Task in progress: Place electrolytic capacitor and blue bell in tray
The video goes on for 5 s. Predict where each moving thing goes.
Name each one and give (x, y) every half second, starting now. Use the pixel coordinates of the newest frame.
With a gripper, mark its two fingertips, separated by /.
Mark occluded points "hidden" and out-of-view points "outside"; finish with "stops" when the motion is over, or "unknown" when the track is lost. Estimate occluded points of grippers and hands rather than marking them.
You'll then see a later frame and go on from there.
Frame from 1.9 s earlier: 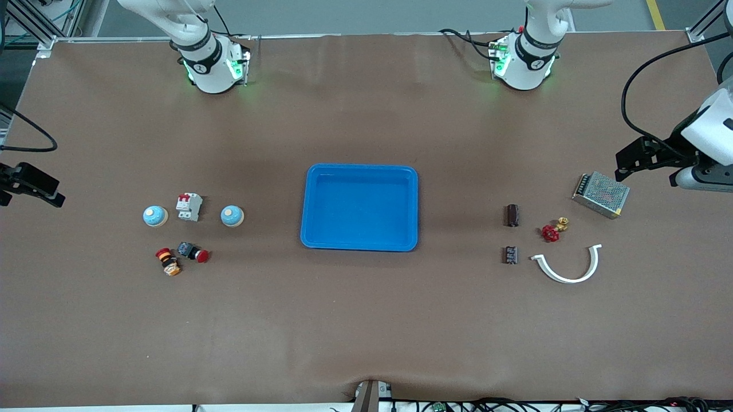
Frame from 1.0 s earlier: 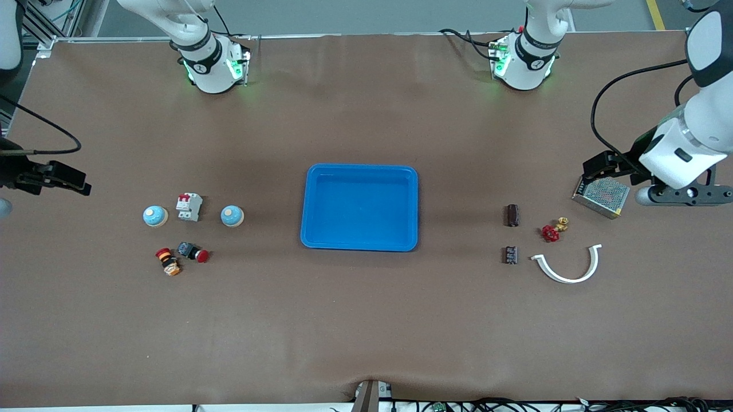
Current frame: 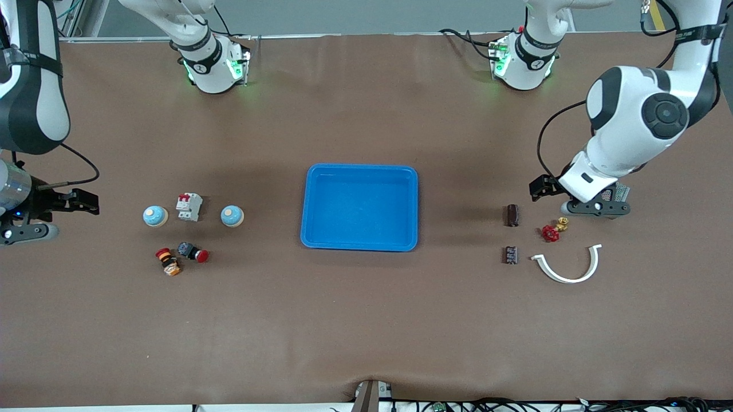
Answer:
dark brown electrolytic capacitor: (513, 215) (513, 215) (513, 215) (513, 215) (513, 215) (513, 215) (512, 214) (504, 210) (480, 207) (456, 202) (428, 194)
robot's left gripper: (535, 197)/(570, 197) (525, 202)/(558, 203) (512, 208)/(543, 210) (503, 211)/(533, 213) (501, 210)/(530, 213) (508, 212)/(523, 214) (512, 214)/(522, 214) (502, 209)/(512, 205) (477, 208)/(482, 199) (457, 204)/(459, 194) (421, 199)/(422, 189)
robot's right gripper: (53, 217)/(96, 211) (74, 220)/(113, 212) (90, 218)/(125, 208) (109, 219)/(141, 209) (114, 217)/(146, 206) (120, 217)/(150, 204) (126, 220)/(155, 207) (133, 221)/(161, 208) (137, 220)/(164, 208) stops

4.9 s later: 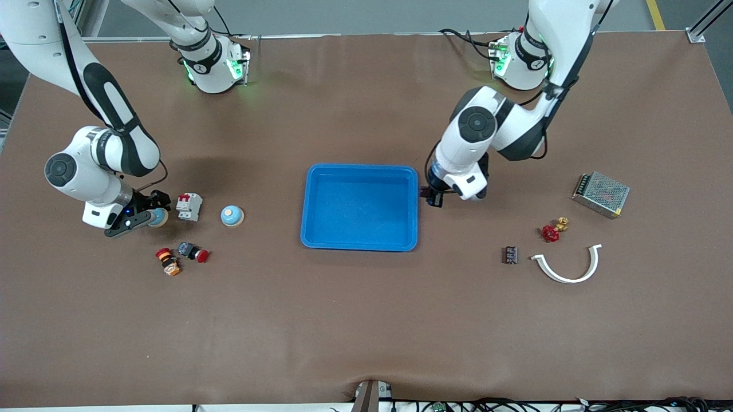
light blue bell: (155, 216) (155, 216) (155, 216) (148, 218) (113, 213) (190, 207) hidden hidden hidden hidden hidden
dark brown electrolytic capacitor: (432, 195) (416, 193) (400, 192) (392, 189) (392, 195) stops
robot's left gripper: (431, 198)/(432, 188) (398, 195)/(398, 185) (396, 195)/(396, 185) (393, 191)/(393, 181) (393, 195)/(393, 186) (393, 196)/(393, 187) (391, 205)/(392, 181) (393, 211)/(394, 183) (407, 218)/(410, 190) (424, 227)/(431, 199) (442, 237)/(452, 208)
robot's right gripper: (140, 221)/(167, 208) (140, 221)/(167, 209) (145, 220)/(164, 211) (137, 222)/(157, 212) (99, 215)/(124, 205) (180, 203)/(207, 199) (256, 190)/(283, 190) (306, 179)/(331, 180) (323, 172)/(346, 171) (325, 181)/(347, 181) (323, 188)/(344, 188)

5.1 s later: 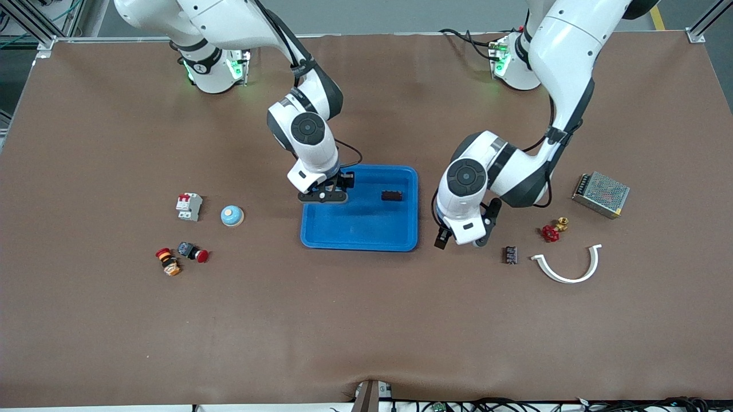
robot's left gripper: (444, 238)/(456, 210) (452, 242)/(469, 216) (456, 249)/(476, 225) (465, 254)/(488, 233) (483, 257)/(512, 244) (487, 254)/(520, 251) (502, 254)/(536, 257) (505, 255)/(537, 258) (503, 252)/(534, 255) stops
robot's right gripper: (323, 189)/(344, 189) (324, 191)/(345, 190) (321, 191)/(348, 190) (299, 183)/(331, 181) (199, 198)/(235, 194) (167, 211)/(201, 210) (192, 212)/(223, 210) (202, 217)/(232, 214) (209, 217)/(239, 214) (214, 218)/(243, 215) (216, 218)/(244, 215)

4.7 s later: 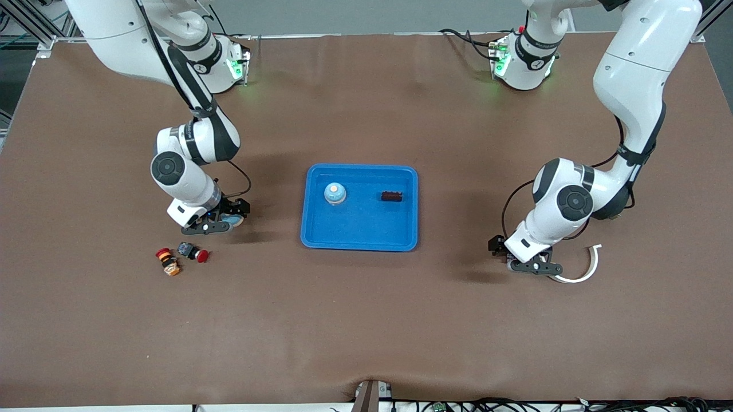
light blue bell: (233, 216) (233, 216) (233, 216) (233, 216) (233, 216) (254, 208) (297, 201) (315, 204) (325, 210) stops
black electrolytic capacitor: (511, 255) (511, 255) (511, 255) (511, 255) (511, 255) (510, 255) (510, 253) (500, 253) (488, 253) (469, 248) (452, 243)
robot's left gripper: (497, 249)/(527, 251) (503, 249)/(532, 251) (501, 249)/(531, 250) (500, 248)/(530, 250) (506, 250)/(516, 250) (507, 250)/(517, 250) (508, 250)/(518, 247) (497, 249)/(505, 242) (485, 253)/(489, 244) (465, 249)/(468, 239) (449, 244)/(450, 233)
robot's right gripper: (215, 218)/(244, 215) (216, 218)/(245, 215) (220, 219)/(248, 215) (223, 220)/(243, 218) (223, 219)/(243, 217) (245, 208)/(265, 208) (291, 198)/(312, 201) (308, 204)/(328, 208) (316, 208)/(336, 212) stops

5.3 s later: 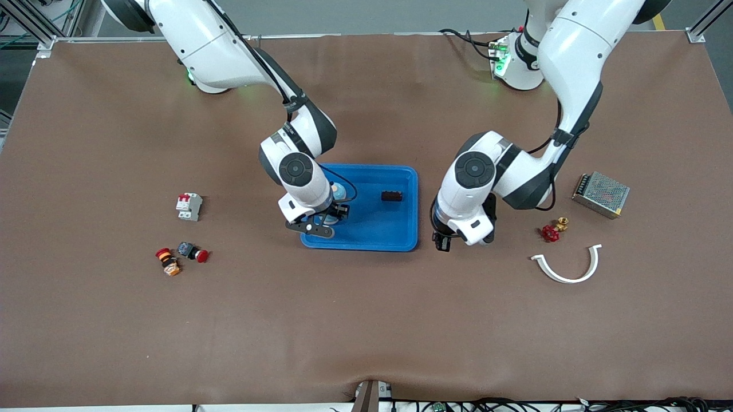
black electrolytic capacitor: (442, 239) (426, 235) (412, 231) (401, 227) (393, 225) stops
robot's left gripper: (440, 240)/(441, 229) (425, 239)/(425, 228) (412, 234)/(412, 223) (399, 229)/(399, 218) (396, 230)/(396, 219) (391, 228)/(391, 218) stops
robot's right gripper: (321, 213)/(340, 217) (319, 216)/(338, 220) (318, 216)/(339, 220) (311, 210)/(341, 215) (276, 187)/(312, 190) (193, 170)/(234, 168) (105, 170)/(148, 169) (60, 174)/(104, 174) (32, 175)/(78, 176) (41, 181)/(87, 181) (39, 180)/(86, 180)

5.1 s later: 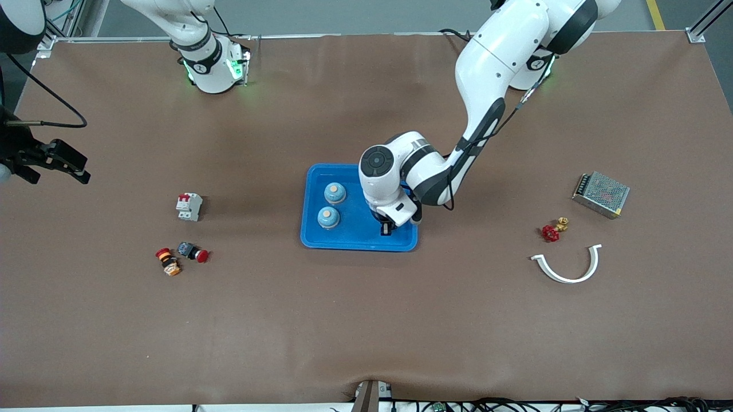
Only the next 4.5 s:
robot's left gripper: (391, 226)/(390, 216) (390, 231)/(389, 210) (389, 238)/(389, 210) (397, 240)/(399, 211) (417, 255)/(423, 225) (450, 258)/(463, 227) (471, 254)/(493, 226) (493, 250)/(521, 226) (509, 250)/(540, 228) (515, 245)/(553, 236)
robot's right gripper: (40, 180)/(86, 180) (40, 180)/(86, 180) (33, 183)/(80, 183) (35, 190)/(81, 191) (30, 191)/(76, 193) (35, 191)/(81, 192) (34, 191)/(80, 192) (32, 190)/(78, 192) (18, 190)/(66, 191) (18, 190)/(66, 191)

